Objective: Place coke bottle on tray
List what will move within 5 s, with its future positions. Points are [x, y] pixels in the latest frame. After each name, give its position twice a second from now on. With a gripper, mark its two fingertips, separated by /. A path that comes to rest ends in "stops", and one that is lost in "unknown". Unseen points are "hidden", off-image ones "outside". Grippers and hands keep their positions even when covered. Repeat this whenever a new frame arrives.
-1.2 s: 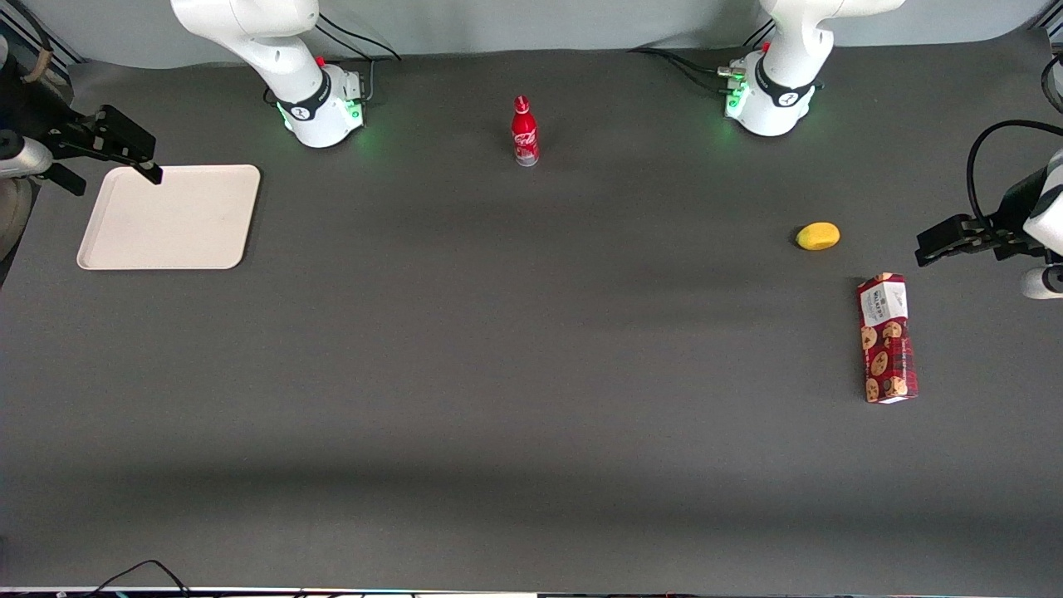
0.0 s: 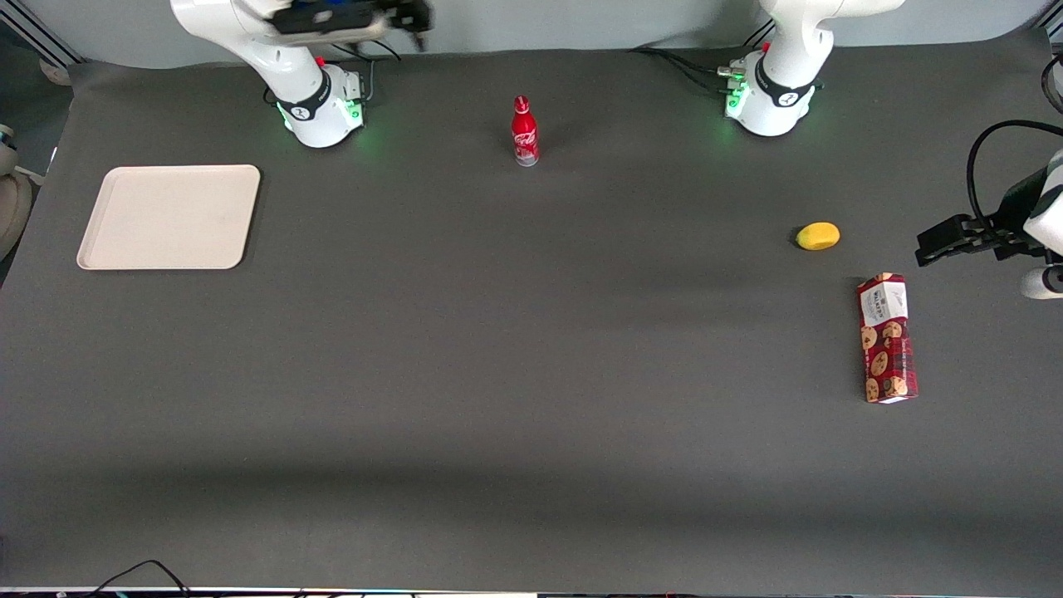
red coke bottle: [525, 133] [525, 133] [525, 133] [525, 133] [525, 133] [525, 133] [525, 133] [523, 133] [523, 132] [518, 127] [460, 107]
left gripper: [395, 43]/[420, 47] [443, 75]/[480, 77] [489, 104]/[537, 106] [496, 98]/[542, 100] [496, 96]/[542, 97] [495, 95]/[541, 97] [497, 102]/[536, 103] [508, 103]/[527, 103] [509, 101]/[527, 101] [504, 89]/[524, 89] [436, 57]/[461, 57]

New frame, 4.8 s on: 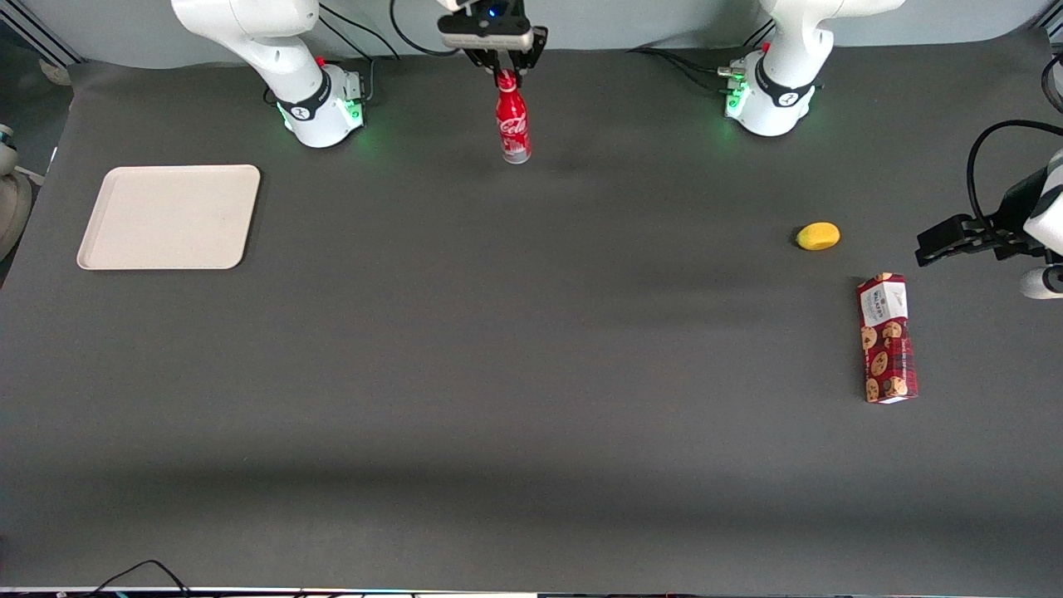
red coke bottle: [512, 120] [400, 93] [153, 48] [65, 125] [31, 180] [72, 206] [91, 217] stops
left gripper: [497, 76]/[518, 76] [375, 38]/[404, 37] outside outside outside [43, 196]/[60, 188] [41, 200]/[65, 188] [38, 205]/[74, 188] [16, 204]/[54, 185] [28, 184]/[88, 166] [64, 184]/[140, 170]

